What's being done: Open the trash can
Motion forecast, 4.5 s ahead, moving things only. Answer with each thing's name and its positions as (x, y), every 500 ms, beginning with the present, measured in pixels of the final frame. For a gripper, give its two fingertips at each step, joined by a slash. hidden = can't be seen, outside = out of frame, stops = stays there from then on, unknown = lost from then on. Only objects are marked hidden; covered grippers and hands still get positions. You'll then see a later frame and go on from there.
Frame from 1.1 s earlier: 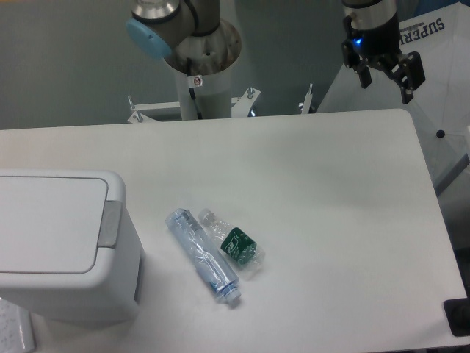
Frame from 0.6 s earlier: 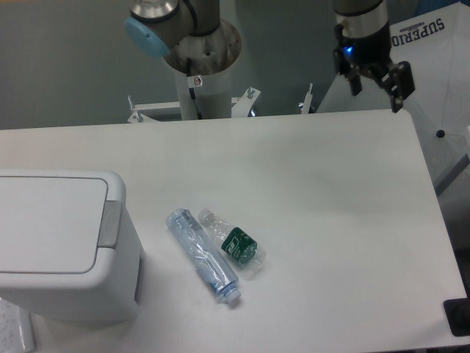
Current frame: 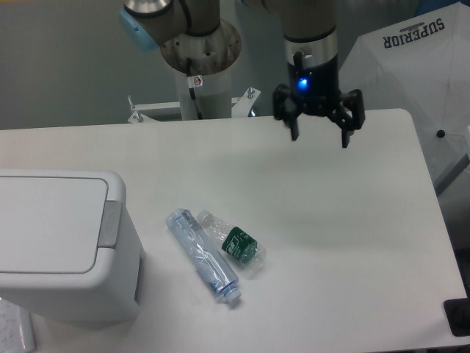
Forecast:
white trash can lid: (48, 224) (48, 224) (48, 224) (48, 224) (48, 224) (48, 224) (48, 224) (48, 224) (39, 209) (4, 156)
gripper: (343, 145)/(296, 139) (310, 162)/(257, 167) (261, 200)/(205, 209) (209, 214)/(151, 219) (183, 221)/(124, 223) (180, 226)/(122, 229) (175, 227)/(117, 229) stops

